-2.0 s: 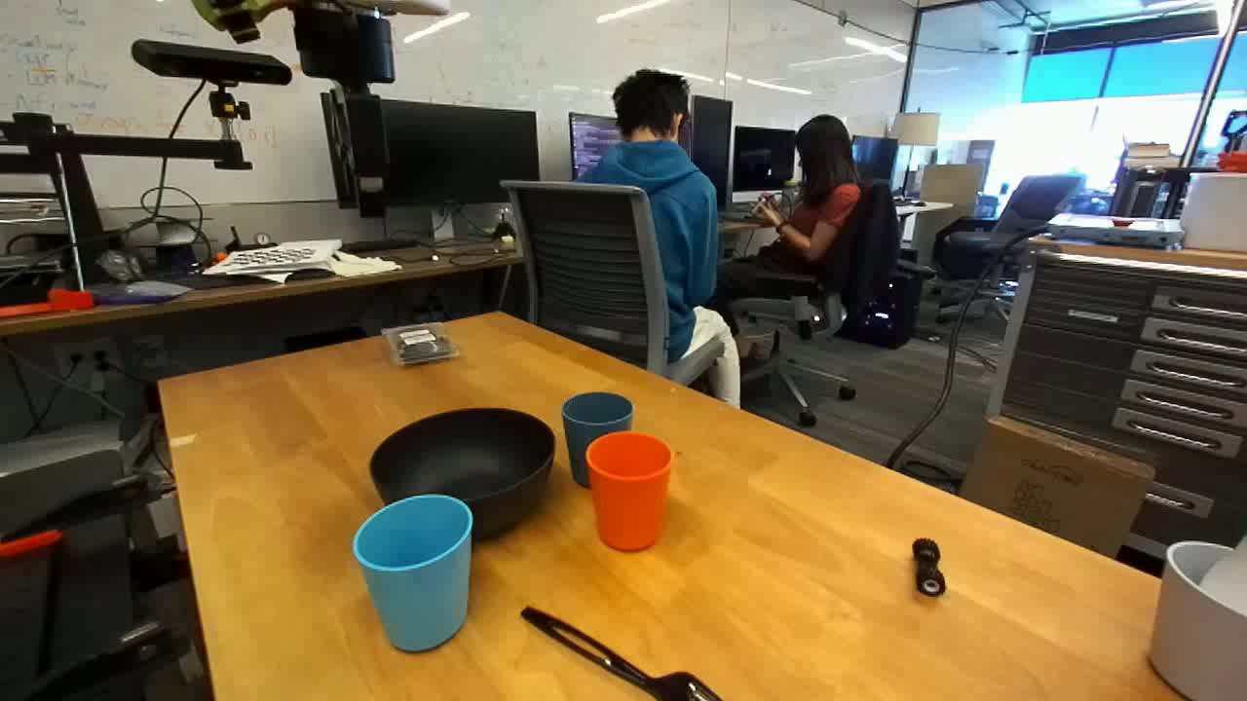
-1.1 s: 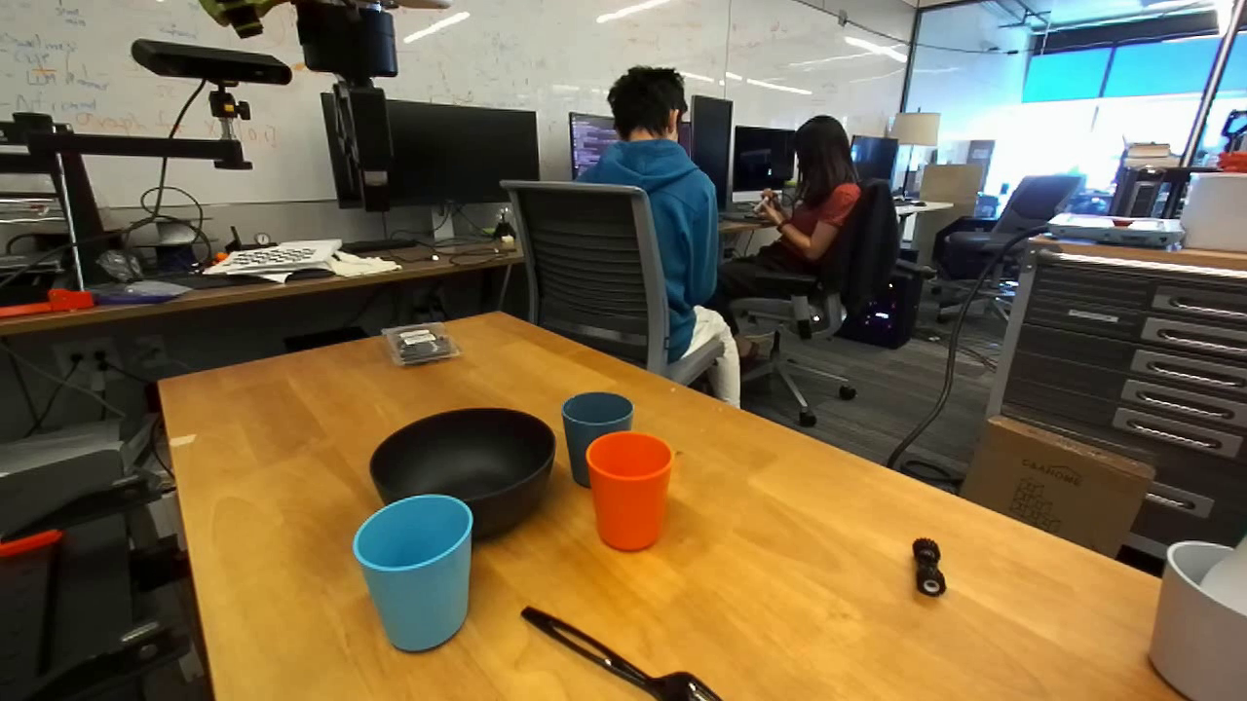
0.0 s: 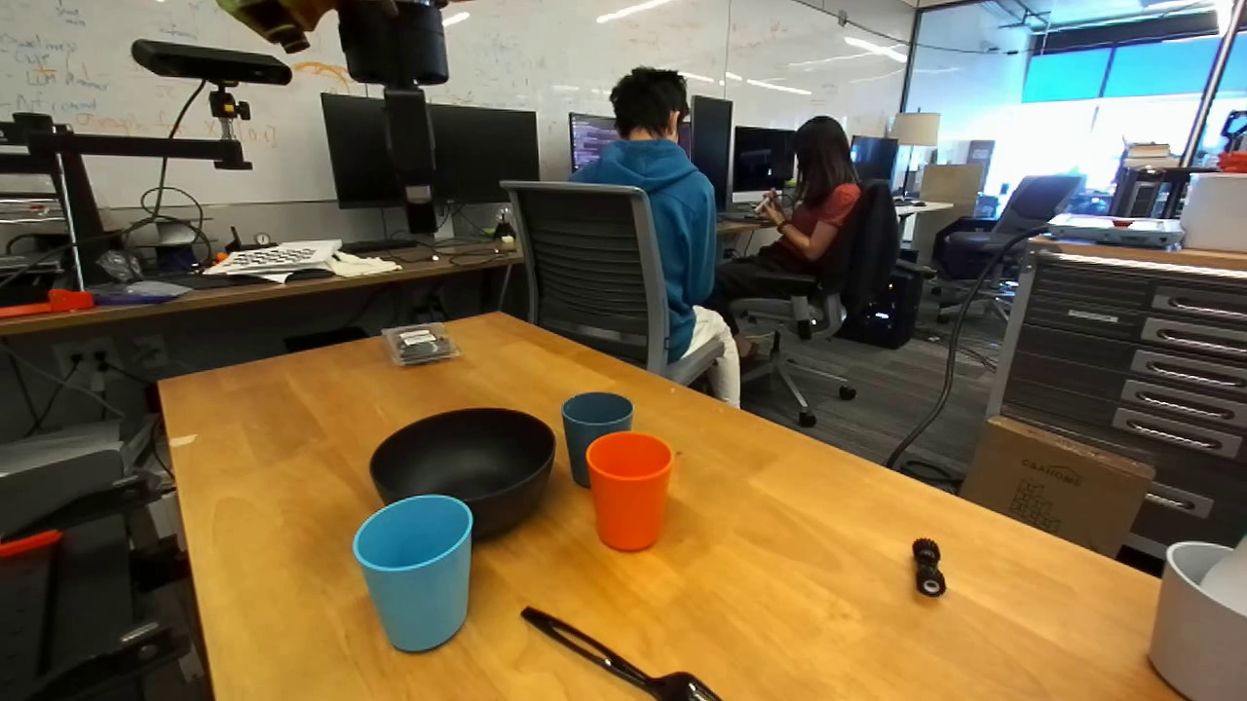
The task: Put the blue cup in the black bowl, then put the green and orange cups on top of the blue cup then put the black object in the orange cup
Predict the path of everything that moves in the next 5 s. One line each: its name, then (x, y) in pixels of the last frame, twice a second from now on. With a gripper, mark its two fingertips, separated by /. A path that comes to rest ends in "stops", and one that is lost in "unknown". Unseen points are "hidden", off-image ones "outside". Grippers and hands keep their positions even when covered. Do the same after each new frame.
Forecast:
light blue cup: (415, 571) (415, 571) (415, 571) (415, 571) (415, 571) (415, 571) (415, 571) (415, 571) (403, 573) (388, 567) (382, 548)
gripper: (426, 232)/(421, 218) (457, 293)/(469, 265) (449, 350)/(477, 314) (431, 392)/(474, 358) (411, 430)/(459, 390) (404, 468)/(453, 419) (391, 499)/(441, 446) (387, 525)/(425, 483) (404, 513)/(410, 506) (406, 510)/(409, 506) (407, 497)/(410, 494)

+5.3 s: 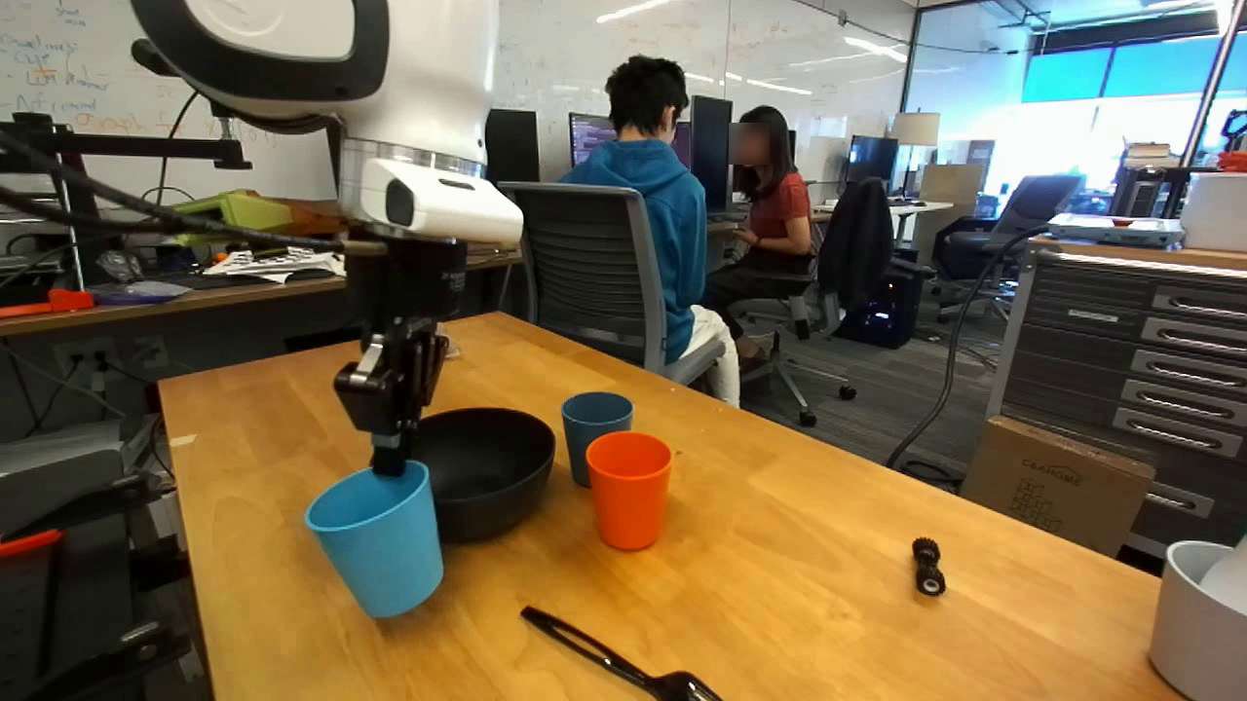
light blue cup: (378, 537) (418, 433) (453, 390) (472, 435) (475, 455) stops
gripper: (393, 476)/(395, 473) (406, 362)/(408, 360) (458, 337)/(459, 335) (478, 397)/(479, 395) (479, 413)/(479, 412) (484, 411)/(492, 389) (536, 363)/(540, 332) (591, 356)/(591, 322) (596, 379)/(594, 343) (596, 398)/(594, 363) (594, 405)/(592, 389)

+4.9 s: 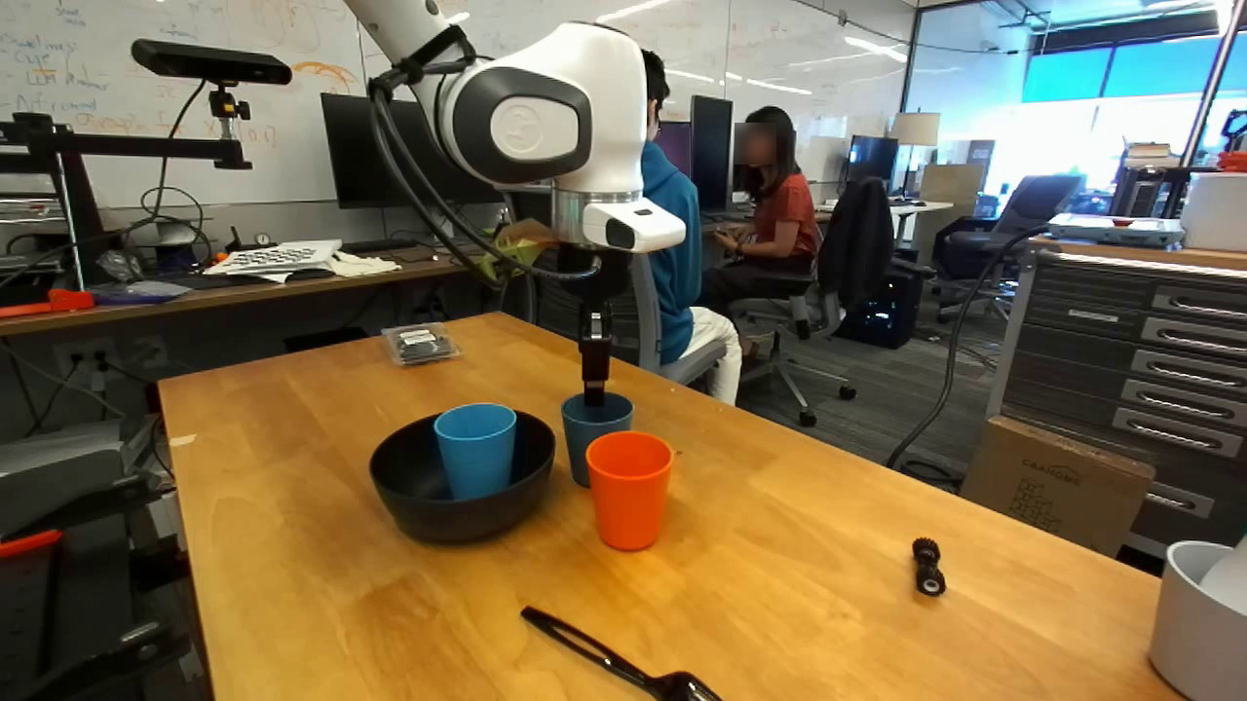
dark teal cup: (598, 438) (601, 438) (594, 402) (581, 348) (569, 293) (520, 304) (471, 351) (459, 378) stops
gripper: (594, 405)/(592, 386) (596, 398)/(596, 396) (607, 384)/(606, 383) (610, 313)/(610, 312) (572, 252)/(572, 251) (516, 264)/(515, 263) (470, 310)/(469, 309) (455, 338)/(455, 337) (461, 336)/(461, 335) stops

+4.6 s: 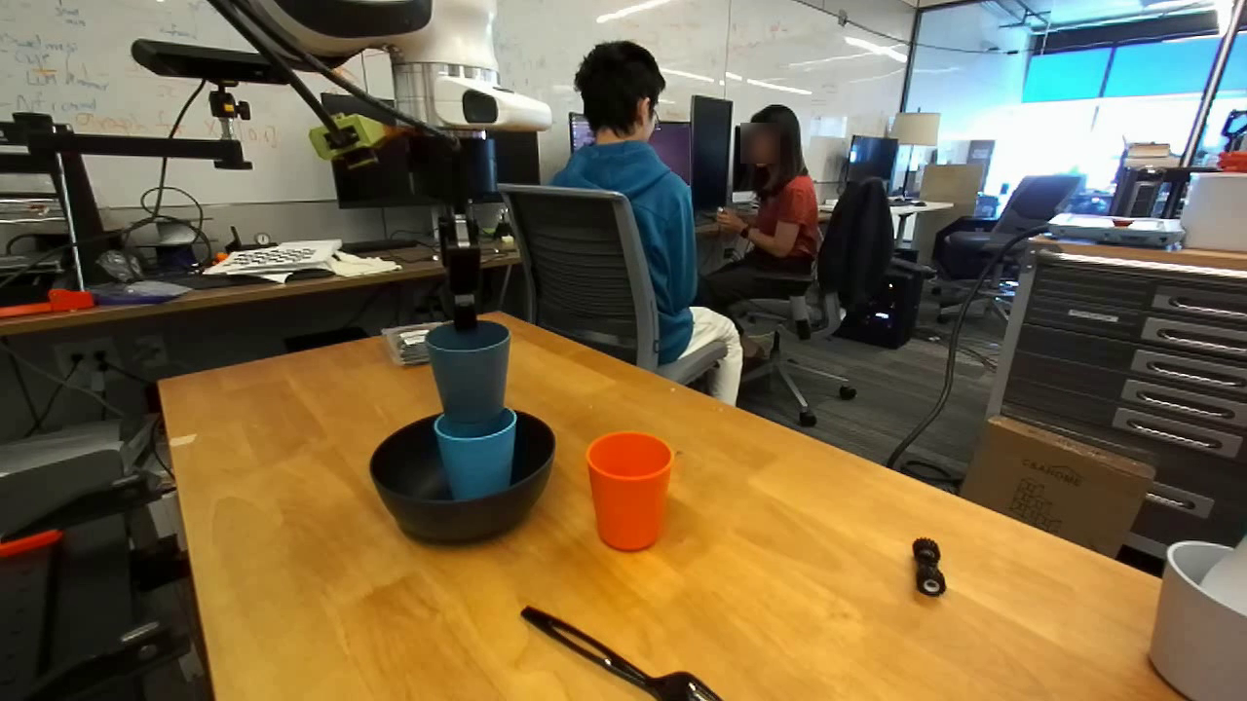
dark teal cup: (470, 372) (468, 383) (463, 404) (472, 413) (473, 424) (475, 434) stops
gripper: (467, 328)/(466, 326) (466, 338)/(465, 337) (461, 363)/(460, 362) (471, 371)/(471, 369) (475, 388)/(473, 369) (499, 362)/(493, 330) (569, 336)/(565, 307) (597, 387)/(606, 345) (595, 451)/(615, 397) (596, 499)/(621, 438) (602, 513)/(615, 480)

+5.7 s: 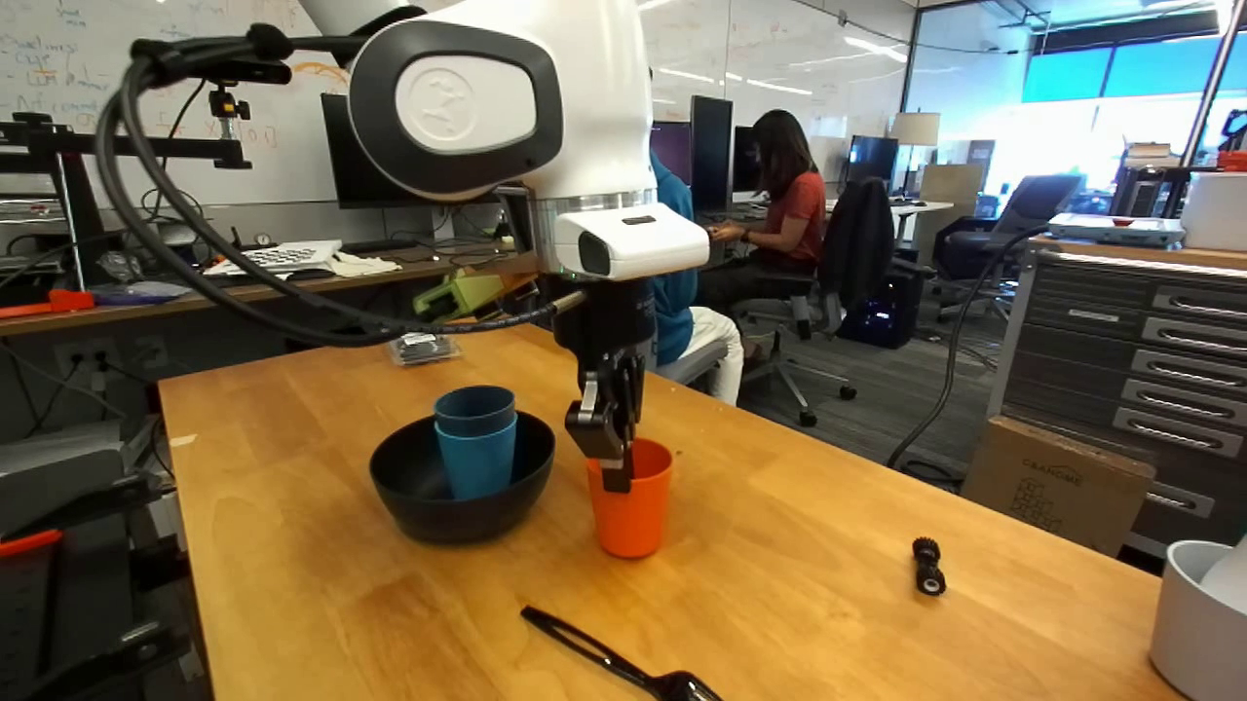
orange cup: (629, 497) (605, 409) (575, 330) (503, 310) (474, 337) (469, 371) (473, 391) (477, 411) stops
gripper: (619, 490)/(620, 487) (615, 428)/(616, 425) (566, 307)/(567, 305) (493, 282)/(493, 281) (472, 315)/(472, 313) (458, 354)/(459, 352) (466, 372)/(467, 370) (473, 400)/(474, 384) (472, 394)/(472, 358) (465, 346)/(462, 313) (464, 347)/(466, 313)

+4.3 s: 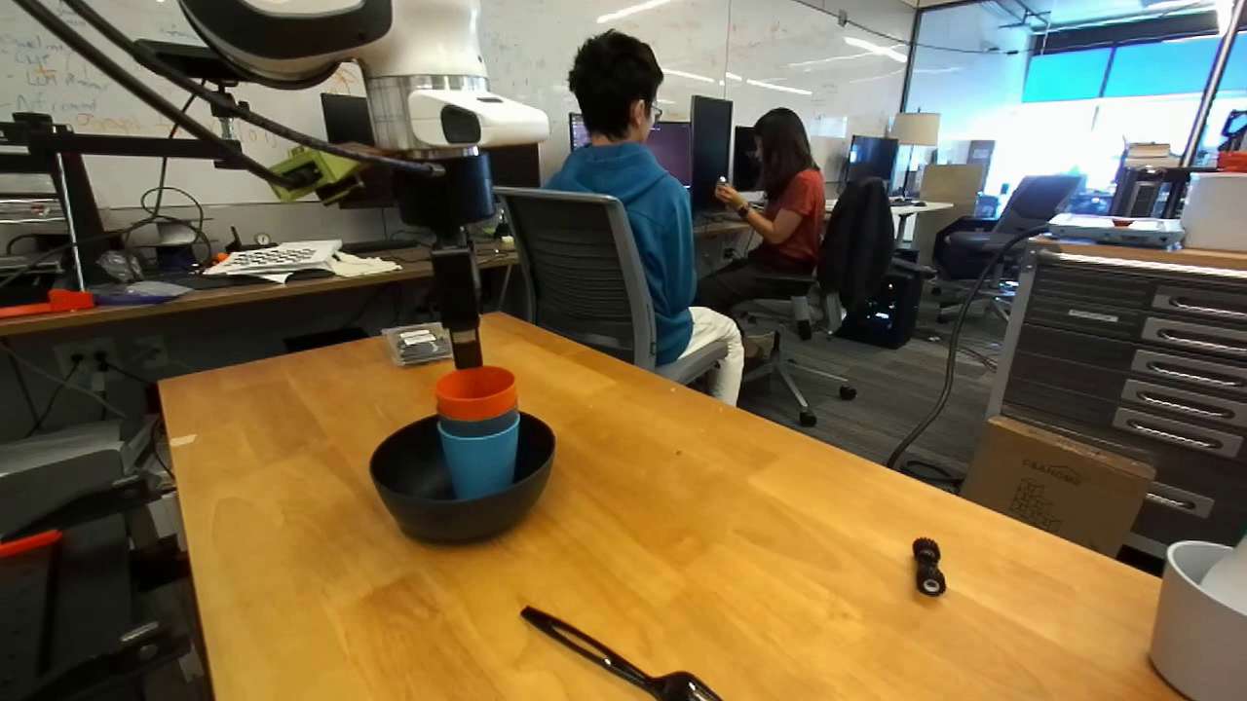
gripper: (472, 368)/(469, 333) (463, 348)/(461, 315) (489, 328)/(495, 296) (565, 350)/(582, 315) (625, 431)/(655, 378) (647, 524)/(693, 451) (663, 627)/(721, 535) outside/(713, 612) outside/(728, 639) outside/(733, 648) outside/(721, 669)

